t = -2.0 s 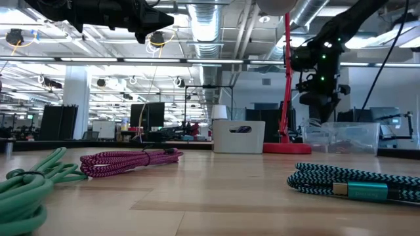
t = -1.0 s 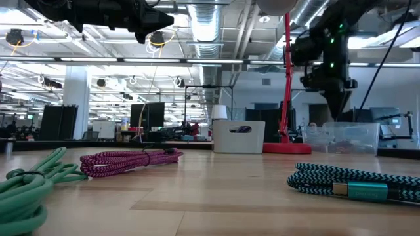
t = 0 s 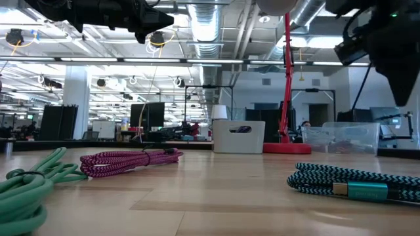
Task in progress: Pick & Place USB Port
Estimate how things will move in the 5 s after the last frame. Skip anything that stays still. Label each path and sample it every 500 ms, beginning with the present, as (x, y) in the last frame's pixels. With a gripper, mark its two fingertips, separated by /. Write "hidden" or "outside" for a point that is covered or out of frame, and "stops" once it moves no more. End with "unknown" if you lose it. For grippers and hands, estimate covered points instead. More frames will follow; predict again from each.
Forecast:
cream cable bundle: hidden hidden hidden hidden hidden hidden hidden hidden (408, 159) (388, 146) (355, 123)
robot's left gripper: (173, 21)/(173, 20) (164, 30)/(164, 29) (149, 53)/(149, 53) (140, 53)/(140, 53) stops
robot's right gripper: (400, 105)/(400, 105) outside outside outside outside outside outside outside outside outside (345, 111)/(345, 111)

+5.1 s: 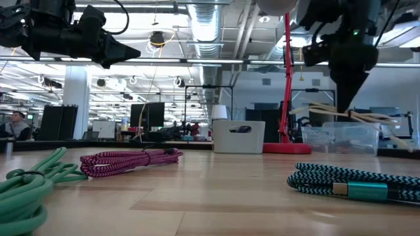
cream cable bundle: (348, 118) (335, 117) (340, 112) (335, 98) (332, 112) (329, 126) (326, 137) stops
robot's right gripper: (340, 111)/(340, 111) (327, 111)/(327, 111) (328, 102)/(328, 102) (329, 91)/(329, 91) (329, 113)/(329, 113) (332, 123)/(333, 122) (331, 116)/(333, 114) (317, 115)/(320, 114) (307, 109)/(308, 109) (300, 100)/(301, 102) (335, 127)/(333, 132)

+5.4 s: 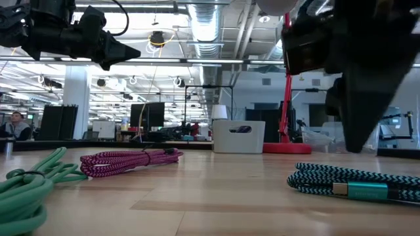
teal braided USB cable: (358, 183) (358, 183) (358, 183) (361, 183) (361, 183) (358, 169) (338, 106) (276, 88) (241, 84) (235, 100) (232, 119)
robot's right gripper: (361, 130)/(355, 145) (419, 156)/(390, 174) outside/(410, 182) outside outside outside (313, 102)/(313, 102) (263, 83)/(263, 83) (236, 78)/(236, 78) (229, 99)/(229, 99) (230, 120)/(232, 120)

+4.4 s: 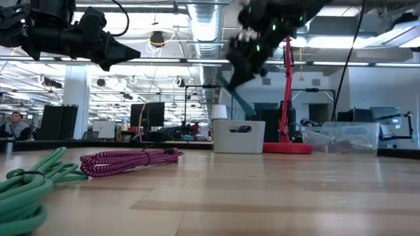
teal braided USB cable: (236, 96) (232, 115) (235, 130) (238, 134) stops
robot's left gripper: (140, 55)/(140, 55) (140, 55)/(140, 55) (140, 55)/(140, 54) (146, 82)/(145, 78) (148, 101)/(146, 91) (158, 91)/(157, 84) (156, 106)/(157, 97) (161, 126)/(162, 117) (147, 144)/(149, 131) (164, 158)/(168, 146) (154, 153)/(158, 137)
robot's right gripper: (229, 87)/(229, 87) (230, 121)/(230, 121) (230, 92)/(236, 91) (257, 54)/(261, 54) (296, 57)/(299, 57) (321, 54)/(322, 55) (331, 43)/(331, 46) stops

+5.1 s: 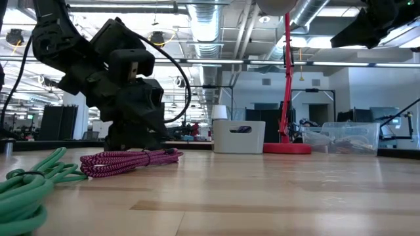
pink braided USB cable: (129, 161) (129, 161) (129, 161) (133, 161) (140, 161) (140, 161) (140, 161) (140, 161) (140, 161) (141, 161) (145, 162)
robot's left gripper: (154, 155)/(158, 139) (153, 157)/(158, 142) (149, 164)/(155, 151) (165, 163)/(169, 153) (176, 157)/(177, 157) (181, 155)/(181, 155) (201, 132)/(203, 129) (204, 127)/(205, 124) (218, 111)/(219, 107) (213, 112)/(213, 112) (205, 161)/(205, 161)

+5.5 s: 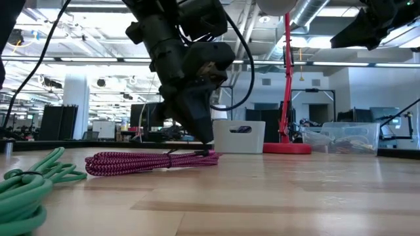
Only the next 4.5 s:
pink braided USB cable: (150, 162) (150, 162) (153, 161) (168, 148) (205, 106) (226, 97) (228, 104) (228, 114) (232, 121) (237, 127)
robot's left gripper: (206, 140)/(208, 139) (199, 144)/(211, 135) (194, 164)/(207, 156) (206, 170)/(207, 169) (232, 72)/(233, 72) (238, 69)/(239, 69) (230, 97)/(231, 96) (231, 97)/(232, 97) (227, 103)/(231, 101) (232, 102)/(236, 98)

